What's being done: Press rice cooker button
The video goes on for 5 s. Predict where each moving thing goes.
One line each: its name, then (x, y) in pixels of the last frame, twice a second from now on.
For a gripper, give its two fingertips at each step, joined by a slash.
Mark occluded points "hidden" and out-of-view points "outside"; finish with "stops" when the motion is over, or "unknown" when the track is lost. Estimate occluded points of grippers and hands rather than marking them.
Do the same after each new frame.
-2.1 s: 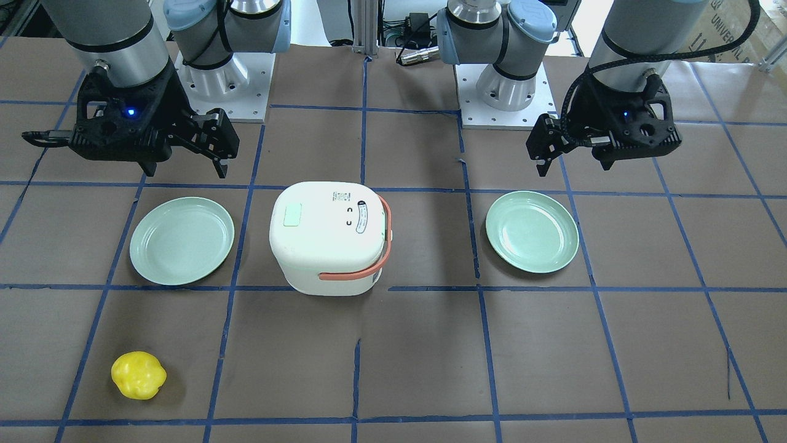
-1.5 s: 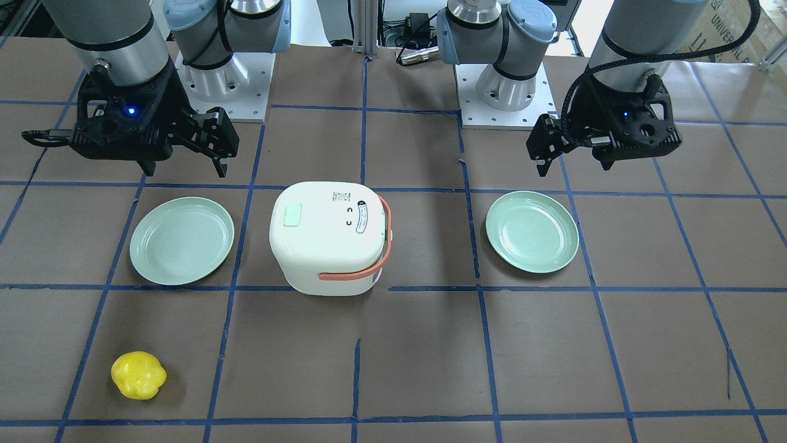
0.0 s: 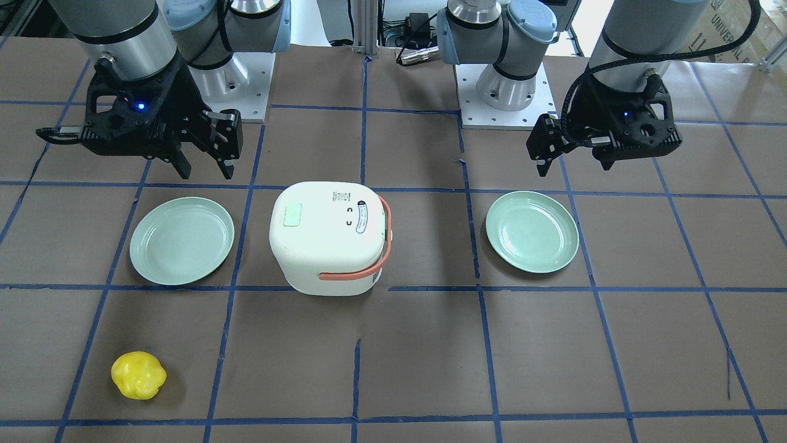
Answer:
robot's right gripper: (233, 173)/(181, 173) (231, 172)/(231, 172) (263, 172)/(262, 172) (277, 178)/(276, 178) (281, 180)/(281, 180) (288, 187)/(287, 187) (291, 192)/(291, 192) (293, 204)/(293, 203) (294, 204)/(293, 204) (293, 209)/(292, 209) (291, 216)/(290, 216)

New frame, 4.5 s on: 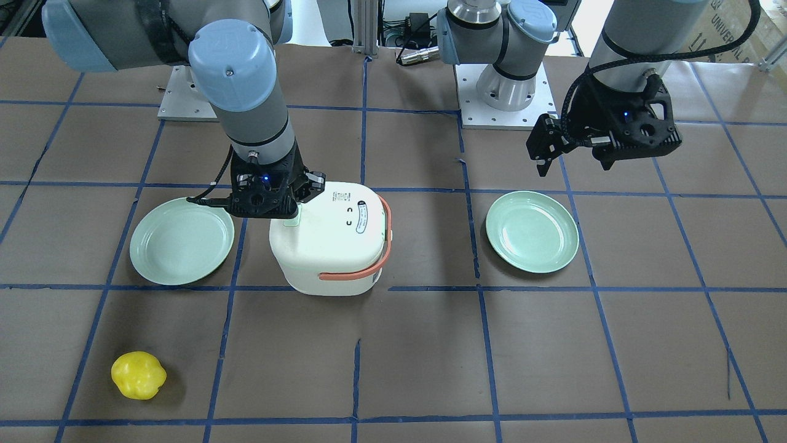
robot's right gripper: (293, 208)/(292, 208) (291, 216)/(290, 216) (292, 219)/(291, 219) (292, 219)/(292, 219) (293, 219)/(292, 219) (293, 213)/(286, 213) (263, 189)/(234, 187) (199, 158)/(130, 151) (201, 168)/(133, 162) (208, 166)/(141, 161) (212, 160)/(146, 155)

